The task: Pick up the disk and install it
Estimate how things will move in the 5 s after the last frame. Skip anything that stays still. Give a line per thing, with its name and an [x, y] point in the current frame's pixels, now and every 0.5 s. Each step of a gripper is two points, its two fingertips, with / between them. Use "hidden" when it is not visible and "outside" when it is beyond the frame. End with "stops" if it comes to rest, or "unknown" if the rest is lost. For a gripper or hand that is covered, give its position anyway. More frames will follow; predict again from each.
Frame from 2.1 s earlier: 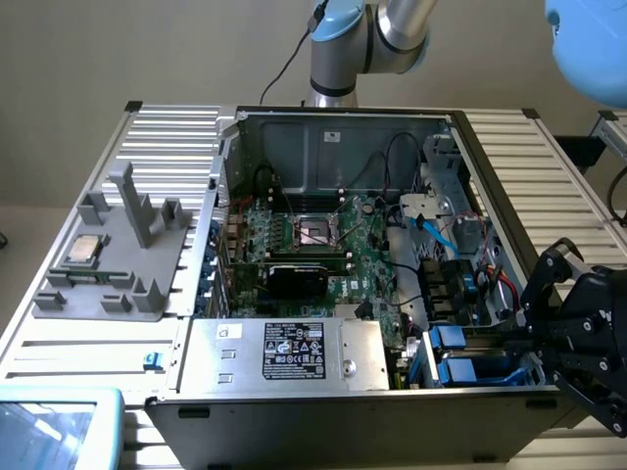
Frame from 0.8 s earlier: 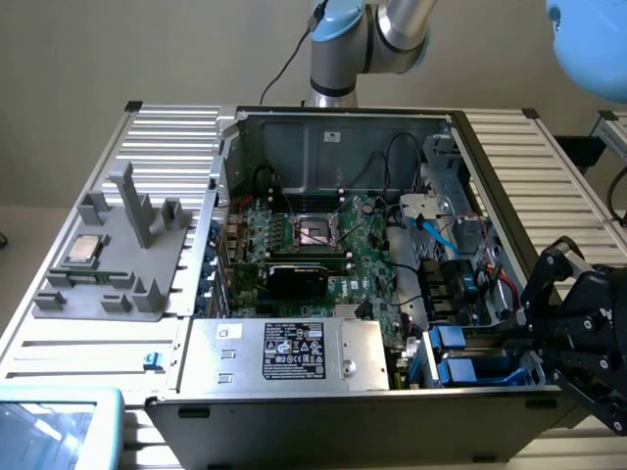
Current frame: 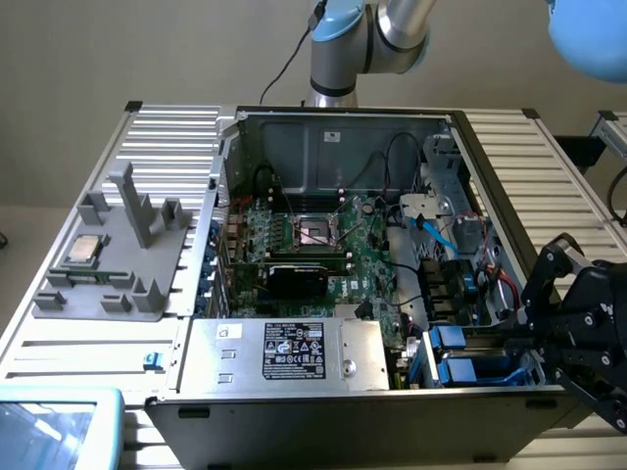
black Robotiq gripper: [505, 341]/[506, 350] [504, 342]/[506, 351] [504, 340]/[506, 349] [504, 339]/[506, 348] [504, 339]/[506, 348] [504, 339]/[506, 348] [504, 340]/[506, 348] [504, 340]/[506, 349] [504, 340]/[506, 349] [495, 330]/[497, 339] [498, 335]/[501, 343]

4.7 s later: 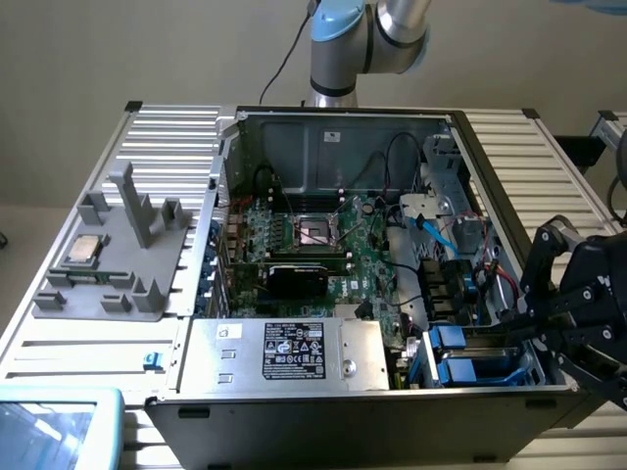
black Robotiq gripper: [493, 328]/[496, 337] [501, 339]/[504, 348] [506, 346]/[509, 354] [506, 347]/[510, 356] [506, 349]/[510, 357] [507, 350]/[511, 359] [507, 350]/[511, 359] [506, 351]/[510, 360] [506, 357]/[510, 366] stops

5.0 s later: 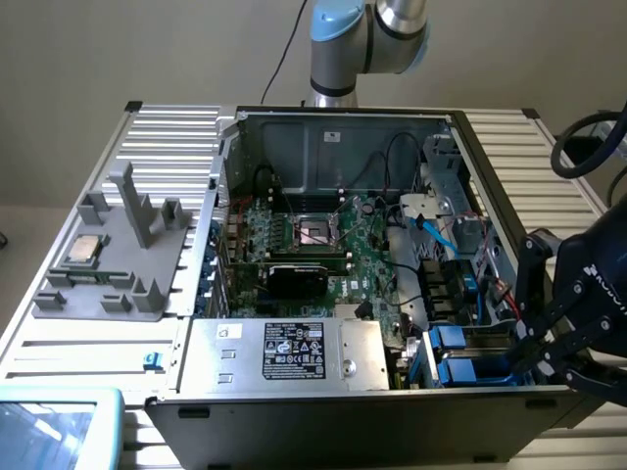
black Robotiq gripper: [504, 359]/[508, 368] [500, 354]/[505, 363] [497, 346]/[502, 354] [494, 339]/[499, 347] [496, 344]/[502, 352] [496, 347]/[502, 355] [497, 350]/[503, 358] [497, 352]/[504, 360] [498, 354]/[504, 362] stops

